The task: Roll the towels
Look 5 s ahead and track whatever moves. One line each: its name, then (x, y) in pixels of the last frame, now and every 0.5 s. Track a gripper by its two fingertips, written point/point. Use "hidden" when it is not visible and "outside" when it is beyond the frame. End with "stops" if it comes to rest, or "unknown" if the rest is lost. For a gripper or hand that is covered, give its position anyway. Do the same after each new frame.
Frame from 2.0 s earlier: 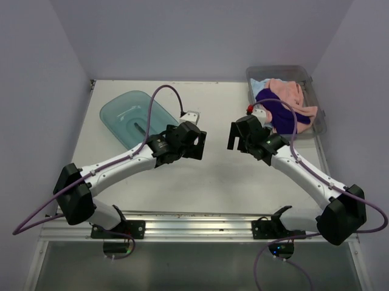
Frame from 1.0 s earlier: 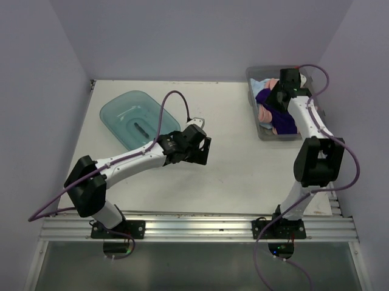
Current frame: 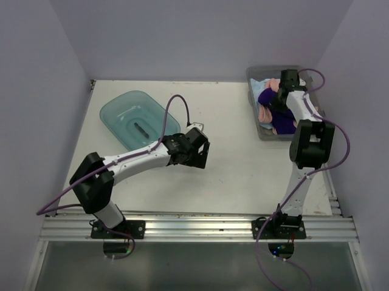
purple towel: (280, 111) (281, 108) (284, 88) (250, 100) (254, 111) (249, 120) (218, 151) (206, 165) (205, 165) (206, 164) (199, 147)
teal plastic tub: (139, 124) (139, 124) (139, 124) (139, 124) (122, 118) (114, 115) (115, 111) (114, 108) stops
robot's left gripper: (181, 159)/(202, 163) (181, 160)/(201, 164) (180, 159)/(199, 163) (185, 144)/(205, 147) (155, 142)/(174, 142) (131, 148)/(151, 145) (120, 147)/(140, 143) (113, 142)/(133, 137) (161, 152)/(182, 154) (180, 168)/(189, 169) (181, 147)/(181, 147)
robot's right gripper: (275, 109)/(275, 109) (283, 99)/(283, 99) (291, 77)/(292, 77) (265, 85)/(265, 85) (262, 100)/(263, 100) (257, 107)/(257, 107) (215, 138)/(219, 138) (214, 148)/(230, 148) (229, 166)/(244, 169) (227, 168)/(234, 170) (223, 142)/(223, 142)

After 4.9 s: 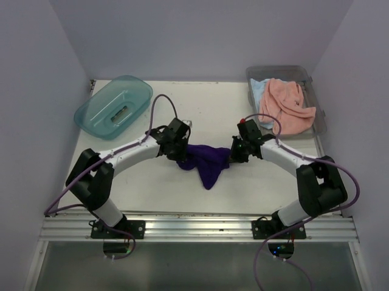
purple towel: (205, 162) (184, 107) (191, 128) (204, 161) (204, 161) (204, 160) (196, 158) (180, 149) (185, 154) (187, 157) (187, 157)
robot's left gripper: (184, 160)/(184, 160) (157, 100)/(157, 100) (162, 97)/(164, 98) (160, 131)/(178, 133) (162, 176)/(180, 177) (160, 176)/(172, 176) (150, 157)/(150, 157) (131, 125)/(131, 125) (128, 136)/(142, 134) (126, 167)/(137, 162) (131, 165)/(138, 162)
robot's right gripper: (227, 160)/(227, 160) (226, 93)/(226, 93) (239, 115)/(239, 115) (244, 145)/(255, 148) (236, 170)/(251, 173) (234, 171)/(239, 172) (240, 154)/(240, 154) (256, 161)/(256, 161) (253, 170)/(265, 173) (248, 166)/(259, 168) (248, 165)/(259, 168)

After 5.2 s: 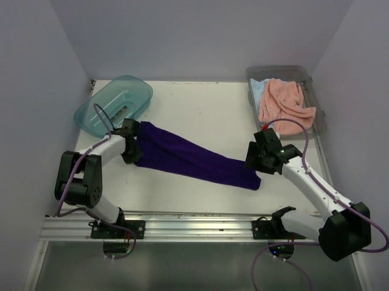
purple towel: (187, 158) (185, 157) (183, 156) (182, 133) (187, 119) (194, 158) (196, 165) (196, 161) (195, 149) (192, 127) (198, 148)
robot's left gripper: (135, 162)/(135, 162) (128, 157)/(128, 157) (129, 159)/(129, 159) (132, 128)/(132, 128) (119, 106)/(119, 106) (132, 169)/(132, 169) (132, 168)/(132, 168) (132, 169)/(132, 169) (127, 134)/(127, 134) (113, 99)/(113, 99) (115, 120)/(115, 120)
robot's right gripper: (246, 166)/(260, 170) (246, 187)/(259, 192) (246, 187)/(249, 189) (251, 135)/(251, 135) (264, 116)/(264, 116) (257, 174)/(263, 178) (255, 187)/(265, 194) (255, 197)/(259, 200) (263, 154)/(263, 154) (284, 119)/(284, 119) (282, 147)/(283, 147)

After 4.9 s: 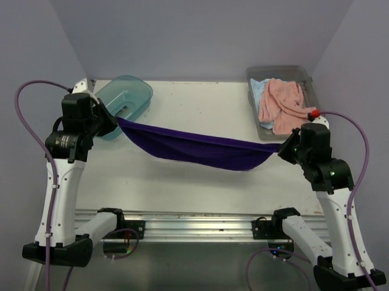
purple towel: (198, 148) (197, 155) (197, 174) (195, 168) (195, 161) (196, 134) (195, 144) (193, 183) (194, 165) (193, 159) (194, 164)
robot's left gripper: (117, 120)/(117, 120) (97, 128)/(97, 128) (116, 142)/(116, 142) (129, 140)/(129, 140) (130, 136)/(130, 136) (122, 119)/(122, 119) (101, 121)/(101, 121) (113, 143)/(113, 143) (129, 140)/(129, 140) (129, 136)/(129, 136) (131, 161)/(131, 161)
robot's right gripper: (280, 147)/(280, 147) (306, 152)/(306, 152) (279, 161)/(279, 161) (260, 139)/(260, 140) (260, 130)/(260, 130) (272, 121)/(273, 121) (299, 141)/(299, 141) (283, 162)/(283, 162) (261, 139)/(261, 139) (261, 140)/(261, 140) (263, 163)/(263, 163)

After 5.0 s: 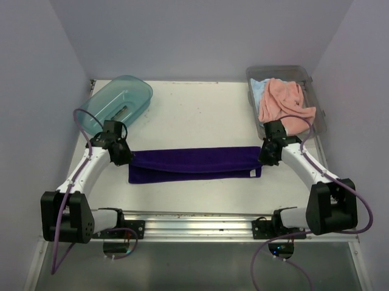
robot's left gripper: (131, 161)/(131, 161) (132, 168)/(132, 168) (131, 166)/(131, 166) (130, 169)/(130, 169) (126, 175)/(135, 170) (131, 157)/(137, 154) (136, 166)/(141, 163) (132, 171)/(139, 167) (126, 173)/(133, 169) (129, 179)/(132, 178) (129, 177)/(129, 177)
robot's right gripper: (263, 163)/(263, 163) (263, 165)/(263, 165) (263, 169)/(263, 169) (262, 172)/(263, 172) (257, 171)/(268, 175) (256, 154)/(261, 156) (252, 159)/(254, 160) (252, 166)/(255, 167) (256, 170)/(260, 171) stops

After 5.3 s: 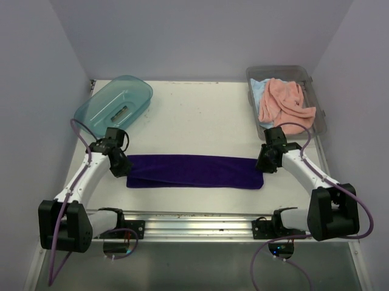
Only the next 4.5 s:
purple towel: (194, 172) (193, 172) (193, 172) (198, 173) (211, 171) (219, 167) (207, 167) (195, 169) (192, 169) (191, 169)
robot's left gripper: (127, 174)/(127, 174) (123, 183)/(130, 178) (130, 171)/(137, 167) (132, 176)/(138, 173) (149, 173)/(155, 172) (162, 170)/(169, 169) (149, 166)/(155, 163) (154, 171)/(155, 171) (157, 170)/(157, 169) (158, 169)/(158, 169)
robot's right gripper: (257, 169)/(261, 170) (257, 168)/(262, 169) (256, 170)/(264, 173) (260, 173)/(260, 173) (276, 165)/(277, 165) (278, 143)/(278, 143) (237, 137)/(237, 137) (192, 147)/(192, 147) (173, 154)/(173, 154) (167, 158)/(168, 158)

